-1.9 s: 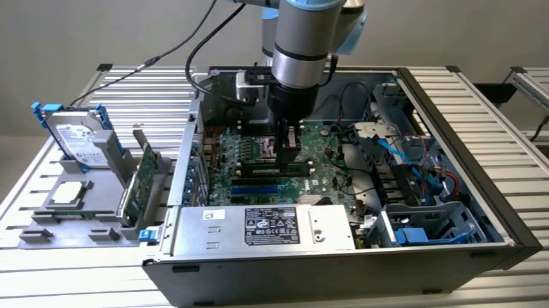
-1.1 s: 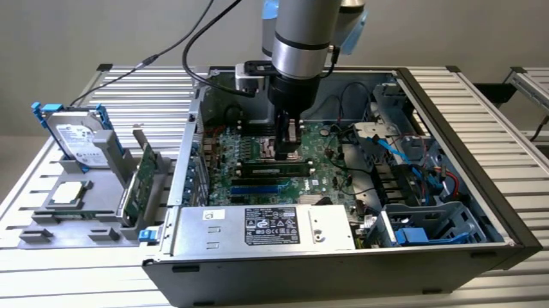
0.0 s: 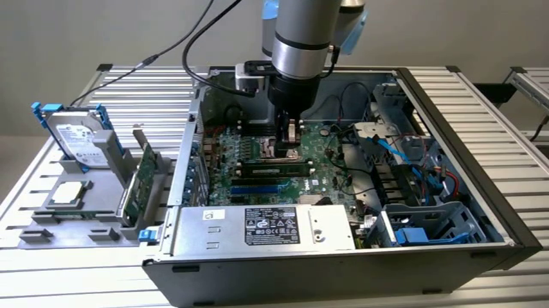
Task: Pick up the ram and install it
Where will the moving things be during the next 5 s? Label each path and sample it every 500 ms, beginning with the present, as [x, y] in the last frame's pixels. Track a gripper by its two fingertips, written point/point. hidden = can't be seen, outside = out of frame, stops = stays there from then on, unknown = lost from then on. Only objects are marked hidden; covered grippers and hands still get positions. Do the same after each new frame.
gripper: [280, 154]/[280, 155] [280, 154]/[280, 155] [279, 155]/[280, 155] [278, 158]/[278, 158] [277, 161]/[277, 161] [276, 164]/[276, 164] [276, 166]/[276, 166] [276, 162]/[276, 163] stops

